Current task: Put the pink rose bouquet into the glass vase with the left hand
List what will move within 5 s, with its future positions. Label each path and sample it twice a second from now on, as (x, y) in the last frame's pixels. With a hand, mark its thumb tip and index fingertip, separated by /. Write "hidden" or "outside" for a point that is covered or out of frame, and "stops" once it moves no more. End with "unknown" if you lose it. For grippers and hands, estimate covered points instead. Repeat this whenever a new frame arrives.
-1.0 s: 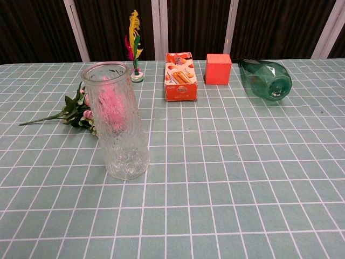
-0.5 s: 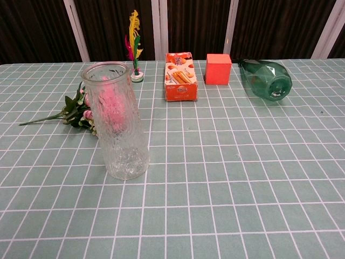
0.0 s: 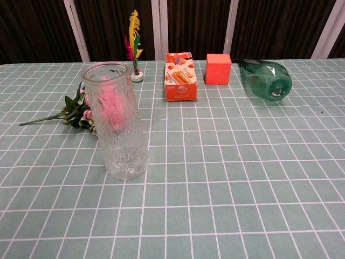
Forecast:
pink rose bouquet: (86, 108) (86, 108) (86, 108) (86, 108) (86, 108) (87, 101) (72, 67) (23, 12) (56, 9) (94, 22) (108, 24)
left robot hand: outside outside (16, 105)/(35, 53) (71, 124)/(89, 80) (88, 128)/(102, 95) (90, 117)/(99, 96) (85, 99)/(96, 73) outside outside outside outside

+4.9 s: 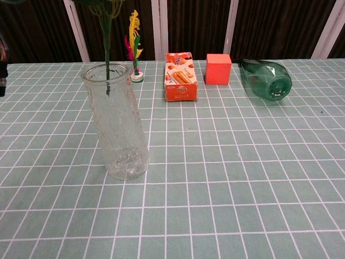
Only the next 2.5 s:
pink rose bouquet: (106, 22) (116, 35) (105, 44) (97, 43) stops
left robot hand: outside (128, 18)/(119, 13) (116, 42)/(105, 31) (77, 57)/(62, 24) outside outside

